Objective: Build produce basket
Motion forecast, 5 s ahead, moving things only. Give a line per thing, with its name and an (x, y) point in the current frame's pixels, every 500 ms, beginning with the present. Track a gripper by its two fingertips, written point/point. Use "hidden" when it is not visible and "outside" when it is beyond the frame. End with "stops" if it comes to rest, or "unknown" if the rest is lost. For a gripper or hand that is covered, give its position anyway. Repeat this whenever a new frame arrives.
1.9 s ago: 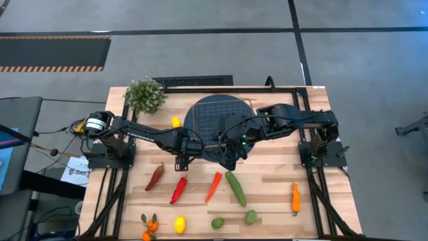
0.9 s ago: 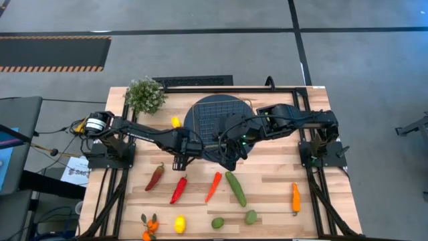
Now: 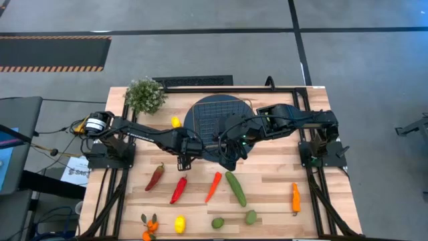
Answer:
pair of tangerines: hidden hidden hidden (184, 147) (183, 132) hidden hidden hidden hidden hidden (203, 123)
robot's left gripper: (186, 145)/(187, 154) (179, 147)/(180, 156) (185, 151)/(185, 154) (183, 152)/(183, 152) (181, 131)/(181, 131) (193, 128)/(193, 128) (217, 120)/(217, 120) (212, 122)/(212, 122) (213, 124)/(213, 124) (207, 120)/(207, 120) (211, 126)/(211, 126)
robot's right gripper: (209, 153)/(212, 140) (209, 153)/(212, 140) (208, 153)/(211, 140) (208, 153)/(211, 140) (212, 147)/(216, 135) (237, 118)/(237, 118) (253, 115)/(253, 115) (253, 126)/(253, 126) (246, 132)/(246, 132) stops

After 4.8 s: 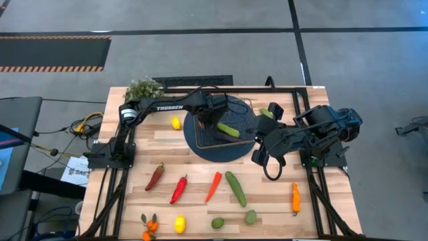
pair of tangerines: (203, 123) hidden hidden hidden (209, 135) stops
robot's left gripper: (208, 123)/(208, 123) (214, 125)/(214, 125) (211, 130)/(211, 130) (211, 132)/(211, 132) (209, 129)/(210, 134) (202, 120)/(205, 127) (167, 119)/(171, 127) (147, 132)/(151, 139) (146, 128)/(151, 134) (146, 122)/(152, 128) (146, 122)/(152, 128)
robot's right gripper: (246, 132)/(246, 132) (245, 132)/(245, 132) (245, 133)/(245, 133) (245, 134)/(245, 133) (245, 135)/(245, 135) (247, 135)/(247, 135) (245, 123)/(246, 121) (266, 100)/(266, 100) (279, 113)/(280, 112) (284, 118)/(287, 117) (270, 112)/(277, 109)

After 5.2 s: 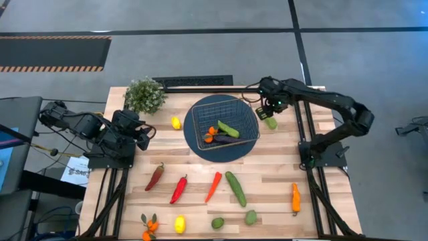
light green cucumber: (269, 118) (269, 118) (269, 118) (269, 118) (269, 118) (269, 118) (265, 118) (248, 113) (232, 112) (225, 120) (225, 126)
robot's right gripper: (267, 114)/(275, 110) (276, 122)/(283, 118) (273, 127)/(279, 124) (271, 120)/(280, 117) (263, 124)/(272, 120) (264, 127)/(271, 124) (274, 127)/(278, 125) (254, 111)/(257, 109) (231, 122)/(234, 119) (231, 126)/(234, 123) (235, 128)/(238, 125)

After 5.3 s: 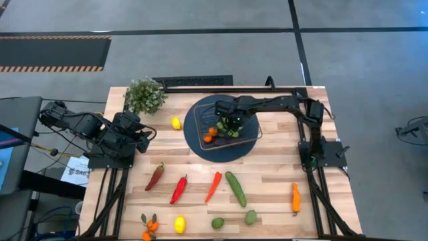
robot's left gripper: (146, 127)/(152, 132) (146, 127)/(152, 132) (146, 126)/(152, 132) (146, 126)/(152, 132) (146, 127)/(152, 132) (146, 127)/(152, 132) (147, 124)/(153, 129) (154, 124)/(158, 131) (169, 132)/(171, 139) (169, 129)/(168, 136) (173, 126)/(172, 134)
robot's right gripper: (233, 128)/(236, 125) (234, 128)/(237, 124) (235, 128)/(237, 125) (235, 130)/(238, 127) (237, 131)/(239, 128) (234, 135)/(241, 127) (221, 128)/(227, 121) (215, 117)/(220, 108) (223, 119)/(228, 110) (221, 125)/(226, 116) (221, 124)/(226, 116)

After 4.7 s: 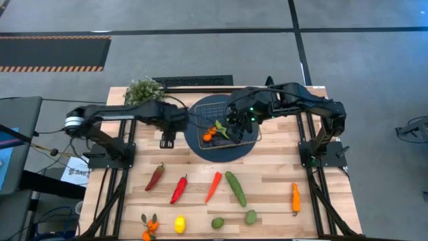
yellow lemon: hidden (176, 123) (176, 123) (176, 123) (176, 123) (176, 123) (177, 123) (178, 124) hidden (187, 112) (204, 124)
robot's left gripper: (174, 127)/(174, 135) (170, 123)/(170, 132) (176, 119)/(174, 129) (178, 118)/(173, 126) (177, 118)/(172, 127) (177, 120)/(172, 128) (178, 120)/(173, 129) (176, 119)/(175, 123) (177, 110)/(178, 114) (182, 111)/(182, 116) (210, 122)/(210, 127)
robot's right gripper: (221, 125)/(226, 117) (221, 124)/(226, 116) (221, 124)/(226, 116) (220, 125)/(225, 117) (220, 127)/(225, 119) (219, 127)/(224, 118) (218, 126)/(222, 118) (218, 126)/(222, 118) (219, 126)/(223, 119) (238, 114)/(238, 113) (258, 91)/(258, 91)

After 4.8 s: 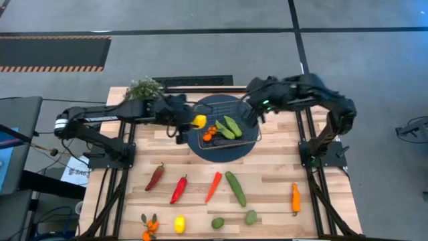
yellow lemon: (199, 121) (212, 127) (221, 132) (220, 133) (219, 135) stops
robot's left gripper: (198, 119)/(198, 125) (218, 122)/(218, 127) (218, 130)/(218, 135) (216, 134)/(216, 138) (216, 134)/(216, 138) (213, 131)/(214, 142) (213, 119)/(214, 134) (170, 93)/(178, 109) (146, 97)/(155, 112) (148, 100)/(157, 114) (150, 101)/(158, 115)
robot's right gripper: (247, 102)/(247, 102) (262, 90)/(263, 90) (257, 96)/(257, 96) (257, 97)/(257, 97) (257, 98)/(257, 97) (256, 99)/(257, 99) (255, 105)/(256, 103) (259, 109)/(259, 109) (285, 164)/(286, 164) (292, 192)/(297, 192) (290, 200)/(302, 201)

